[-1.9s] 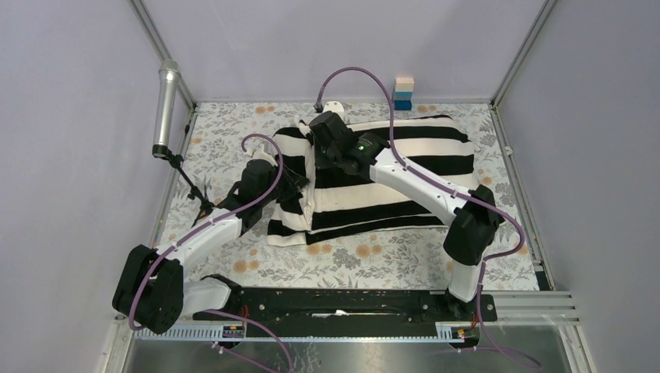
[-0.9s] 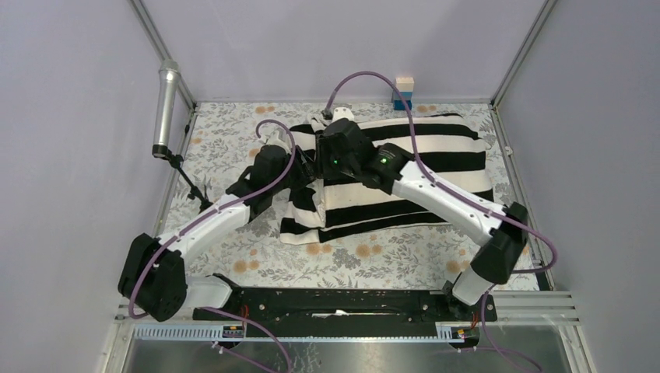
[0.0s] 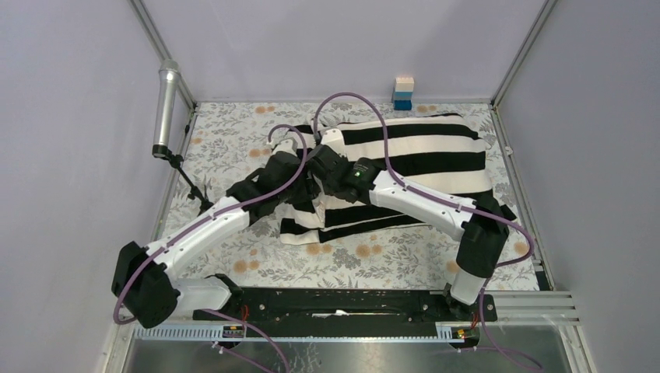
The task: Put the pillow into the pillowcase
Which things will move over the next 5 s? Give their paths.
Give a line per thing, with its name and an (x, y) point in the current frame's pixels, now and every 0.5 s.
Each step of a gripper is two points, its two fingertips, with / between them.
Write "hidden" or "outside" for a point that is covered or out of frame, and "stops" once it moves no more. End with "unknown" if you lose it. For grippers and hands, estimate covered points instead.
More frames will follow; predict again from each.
robot's left gripper: (305, 191)/(318, 189) (313, 180)/(313, 180) (322, 183)/(323, 183) (330, 189)/(331, 189) (336, 189)/(336, 189) (337, 193)/(337, 193) (322, 186)/(331, 183) (301, 161)/(314, 157) (305, 154)/(306, 154) (315, 159)/(315, 159) (313, 157)/(322, 154)

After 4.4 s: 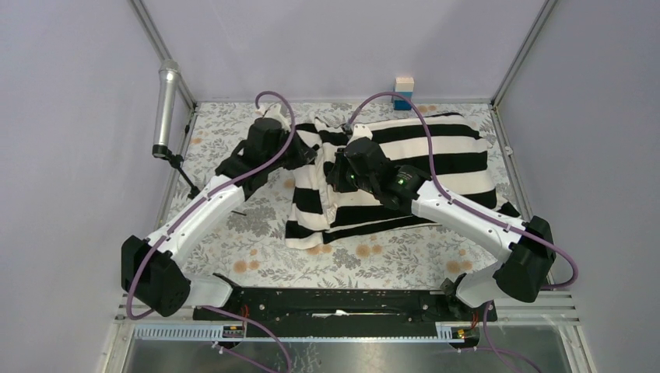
robot's left gripper: (316, 153)/(316, 153) (320, 158)/(328, 154) (297, 182)/(298, 181) (314, 193)/(316, 191) (293, 188)/(303, 184) (302, 212)/(318, 210) (313, 204)/(313, 204) (296, 177)/(296, 177) (307, 165)/(307, 165) (261, 160)/(277, 151) (243, 182)/(257, 170)
robot's right gripper: (328, 179)/(328, 179) (327, 178)/(327, 178) (321, 175)/(321, 175) (310, 189)/(310, 189) (305, 177)/(310, 176) (343, 167)/(374, 164) (380, 204)/(411, 205) (376, 198)/(407, 196) (320, 185)/(351, 176) (291, 151)/(324, 143) (284, 160)/(305, 152)

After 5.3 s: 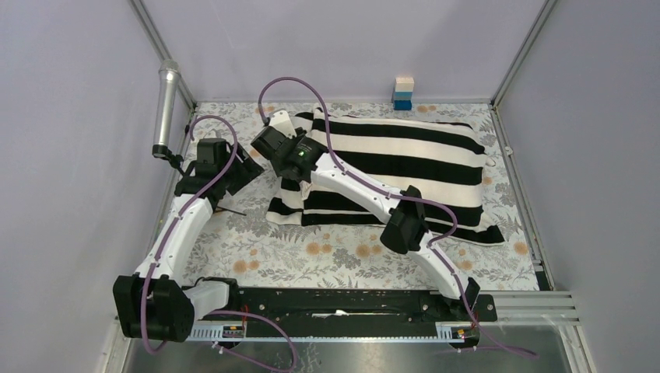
black-and-white striped pillowcase with pillow: (384, 172) (384, 172) (384, 172) (384, 172) (384, 167) (386, 163) (389, 167) (392, 171) (391, 167) (381, 138) (375, 112)
robot's left gripper: (247, 180)/(261, 169) (254, 183)/(267, 172) (254, 183)/(267, 173) (256, 183)/(269, 172) (259, 182)/(271, 172) (273, 175)/(283, 162) (286, 167)/(286, 149) (308, 161)/(305, 149) (311, 157)/(312, 146) (318, 65)/(318, 65) outside
robot's right gripper: (287, 163)/(305, 155) (298, 153)/(314, 147) (310, 147)/(325, 142) (311, 149)/(323, 145) (325, 125)/(325, 125) (363, 100)/(363, 100) (397, 96)/(397, 96) (401, 96)/(401, 96) (402, 94)/(402, 94) (401, 73)/(401, 73) (394, 42)/(394, 42)

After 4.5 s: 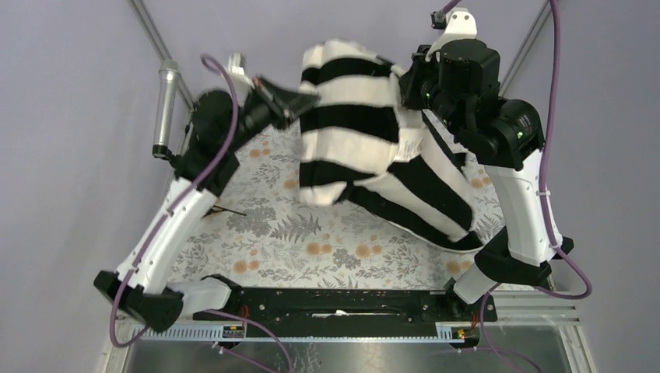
black-and-white striped pillowcase with pillow: (382, 140) (375, 114) (369, 88) (367, 90) (365, 92) (380, 86) (389, 85) (353, 97) (321, 99) (348, 130) (376, 161)
robot's left gripper: (317, 93)/(317, 93) outside (326, 0)/(326, 0) (343, 11)/(344, 11) outside (391, 20)/(392, 19) (300, 10)/(300, 9) outside outside (296, 18)/(296, 17) (259, 57)/(276, 51)
robot's right gripper: (402, 79)/(402, 79) (395, 38)/(395, 38) outside outside (482, 28)/(482, 28) (435, 16)/(435, 16) outside (391, 32)/(391, 32) (374, 43)/(374, 43) (397, 17)/(397, 17) (372, 63)/(372, 63)

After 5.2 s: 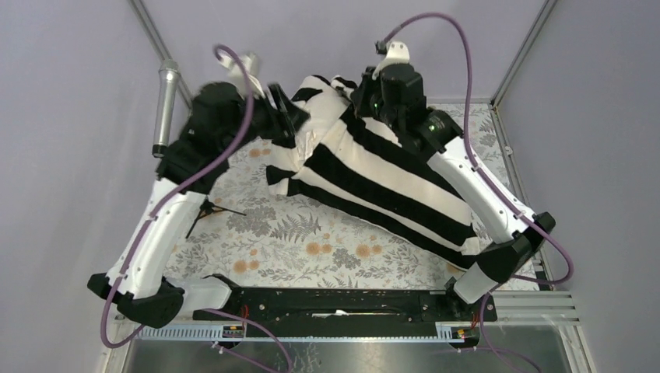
black-and-white striped pillowcase with pillow: (375, 167) (389, 177) (401, 184) (400, 184) (399, 183) (386, 178) (373, 172) stops
robot's left gripper: (291, 114)/(308, 113) (289, 160)/(301, 158) (332, 175)/(334, 174) (310, 178)/(318, 173) (293, 183)/(305, 178) (296, 163)/(297, 163) (308, 154)/(309, 154) (317, 140)/(317, 140) (316, 167)/(316, 167) stops
robot's right gripper: (354, 94)/(354, 94) (343, 159)/(343, 159) (313, 137)/(313, 137) (319, 147)/(319, 147) (319, 154)/(319, 154) (311, 171)/(311, 171) (294, 155)/(294, 155) (299, 142)/(299, 142) (302, 148)/(302, 148) (317, 144)/(321, 145) (298, 129)/(319, 129)

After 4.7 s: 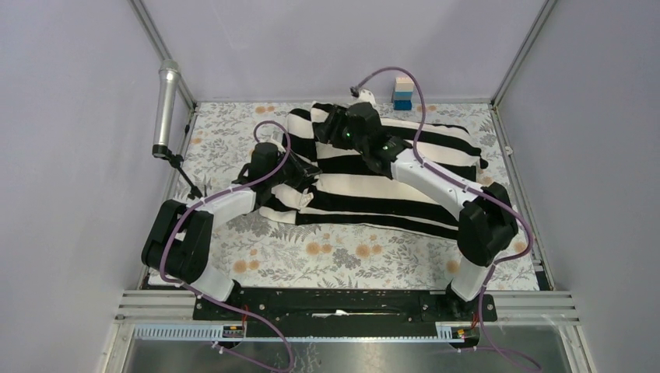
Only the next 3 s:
robot's left gripper: (320, 171)/(321, 171) (319, 174)/(319, 174) (304, 164)/(314, 159) (319, 181)/(320, 180) (316, 177)/(318, 176) (312, 171)/(316, 169) (298, 144)/(312, 139)
robot's right gripper: (316, 131)/(331, 135) (310, 156)/(326, 154) (318, 152)/(318, 152) (314, 151)/(314, 151) (314, 141)/(324, 141) (310, 129)/(324, 128) (306, 128)/(333, 126)

